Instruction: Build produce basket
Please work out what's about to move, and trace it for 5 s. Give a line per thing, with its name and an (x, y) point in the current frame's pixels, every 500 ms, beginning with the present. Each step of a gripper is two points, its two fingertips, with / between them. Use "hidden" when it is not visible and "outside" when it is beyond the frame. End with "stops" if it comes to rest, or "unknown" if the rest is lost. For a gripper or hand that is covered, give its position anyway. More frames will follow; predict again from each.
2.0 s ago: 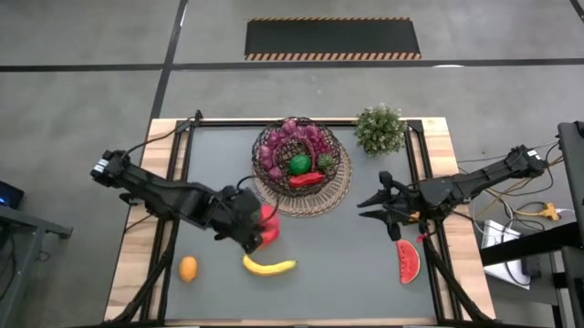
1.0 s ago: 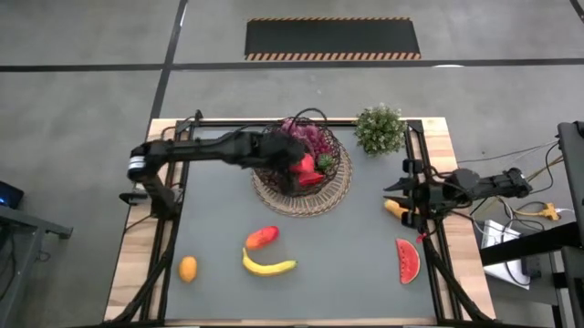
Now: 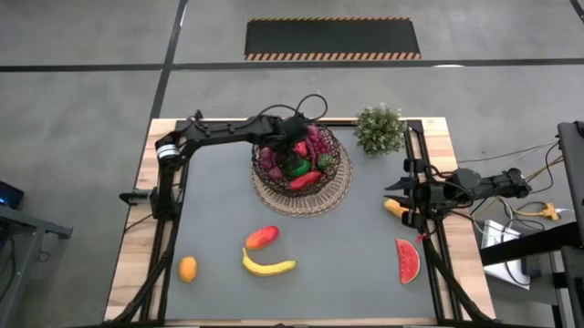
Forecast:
red mango: (262, 238) (262, 238) (262, 238) (262, 238) hidden hidden hidden (291, 218) (298, 209) (289, 190) (286, 187)
robot's left gripper: (288, 142)/(294, 154) (288, 140)/(296, 156) (292, 144)/(299, 162) (295, 202)/(298, 224) (263, 227)/(269, 247) (262, 224)/(269, 241) (264, 224)/(268, 234) (293, 212)/(294, 226) (299, 201)/(300, 215) (286, 183)/(288, 197) (283, 180)/(286, 194)
robot's right gripper: (376, 199)/(376, 195) (376, 199)/(376, 195) (376, 199)/(376, 195) (376, 199)/(376, 195) (376, 199)/(376, 195) (376, 199)/(376, 195) (374, 198)/(374, 194) (359, 203)/(359, 190) (334, 208)/(333, 194) (311, 202)/(311, 187) (291, 194)/(293, 179)

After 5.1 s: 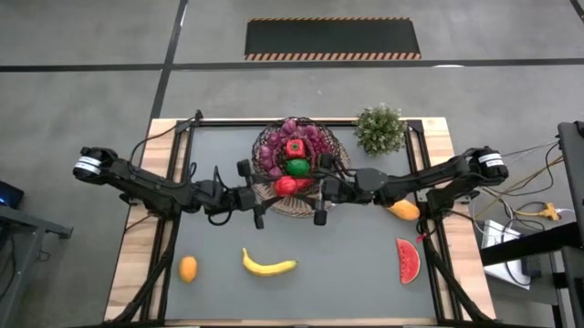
red mango: (286, 187) (284, 186) (282, 174) (281, 163) (280, 155) (281, 157) stops
robot's left gripper: (282, 180)/(286, 193) (281, 176)/(286, 194) (270, 165)/(278, 187) (261, 160)/(270, 183) (252, 157)/(261, 180) (251, 156)/(260, 179) (251, 156)/(261, 179) (251, 156)/(260, 179) (253, 158)/(263, 181) (274, 176)/(278, 200) (274, 241)/(270, 263)
robot's right gripper: (289, 193)/(291, 179) (289, 189)/(290, 181) (290, 171)/(292, 164) (281, 149)/(284, 144) (277, 151)/(281, 144) (278, 152)/(286, 142) (287, 146)/(288, 145) (285, 149)/(285, 149) (296, 151)/(296, 151) (322, 195)/(322, 195) (333, 203)/(333, 203)

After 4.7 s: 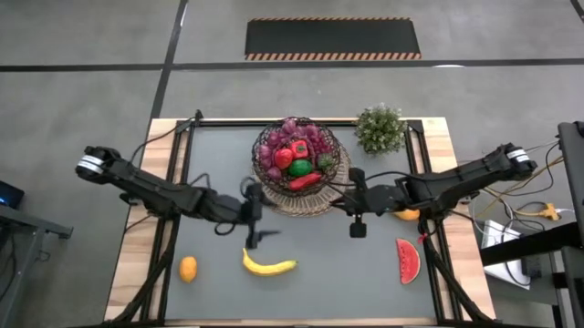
yellow banana: (268, 267) (268, 267) (268, 267) (269, 262) (283, 241) (294, 227) (296, 223) (296, 218) (298, 200) (302, 173) (296, 177)
robot's left gripper: (283, 207)/(282, 230) (270, 255)/(267, 276) (271, 261)/(269, 278) (269, 265)/(268, 271) (285, 240)/(283, 248) (298, 227)/(297, 235) (300, 220)/(300, 228) (301, 215)/(301, 229) (297, 205)/(296, 222) (278, 190)/(279, 208) (267, 184)/(270, 203)
robot's right gripper: (330, 204)/(330, 204) (333, 203)/(333, 203) (332, 204)/(332, 204) (332, 204)/(332, 204) (331, 221)/(330, 216) (312, 235)/(307, 215) (307, 226)/(305, 217) (307, 222)/(306, 217) (310, 202)/(310, 197) (309, 166)/(310, 162) (299, 171)/(300, 167)

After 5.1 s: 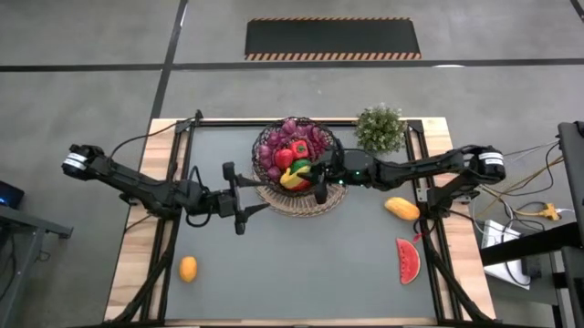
yellow-orange papaya: (401, 209) (401, 209) (401, 209) (401, 209) (401, 209) (401, 209) (401, 209) (399, 209) (377, 200) (345, 180) (327, 166)
robot's right gripper: (298, 171)/(299, 168) (297, 174)/(301, 166) (316, 172)/(320, 162) (347, 192)/(354, 185) (390, 205)/(399, 195) (393, 212)/(401, 197) (394, 214)/(400, 199) (393, 211)/(396, 202) (369, 207)/(373, 198) (342, 174)/(346, 164) (324, 163)/(330, 155)

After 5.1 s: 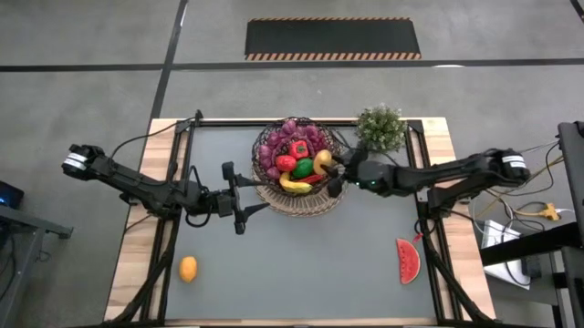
yellow-orange papaya: (323, 163) (320, 165) (315, 171) (313, 179) stops
small orange fruit: (188, 269) (188, 269) (188, 269) (188, 269) (188, 269) (188, 269) (188, 269) (188, 269) (191, 270) (194, 270) (217, 262)
robot's left gripper: (266, 184)/(269, 202) (266, 184)/(269, 202) (266, 184)/(269, 202) (266, 184)/(269, 202) (270, 191)/(271, 209) (247, 235)/(256, 244) (191, 263)/(205, 271) (179, 267)/(197, 275) (177, 264)/(197, 272) (184, 267)/(200, 273) (210, 261)/(221, 267)
robot's right gripper: (322, 164)/(329, 157) (317, 167)/(324, 160) (314, 168)/(324, 159) (320, 169)/(329, 157) (329, 205)/(329, 190) (331, 212)/(330, 196) (332, 213)/(331, 198) (332, 213)/(331, 198) (333, 214)/(331, 199) (334, 215)/(333, 200) (336, 217)/(335, 203)

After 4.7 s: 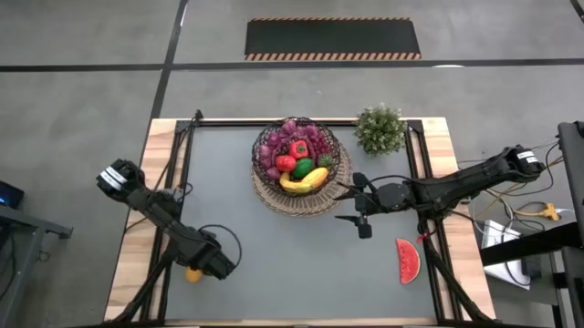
small orange fruit: (194, 270) (232, 257) (292, 253) (314, 226) (313, 212) (312, 206) (313, 204) (312, 197) (314, 172) (312, 151) (312, 152)
robot's left gripper: (188, 267)/(200, 272) (231, 254)/(240, 261) (306, 248)/(304, 264) (321, 217)/(320, 233) (316, 205)/(316, 219) (314, 198)/(316, 213) (315, 196)/(317, 210) (313, 190)/(316, 212) (290, 179)/(292, 204) (271, 171)/(275, 196) (271, 171)/(275, 196)
robot's right gripper: (335, 216)/(333, 201) (336, 218)/(335, 204) (342, 220)/(340, 206) (342, 219)/(340, 204) (343, 215)/(341, 197) (324, 215)/(323, 196) (316, 213)/(316, 198) (316, 206)/(316, 195) (322, 176)/(324, 167) (315, 157)/(317, 148) (317, 159)/(319, 148)

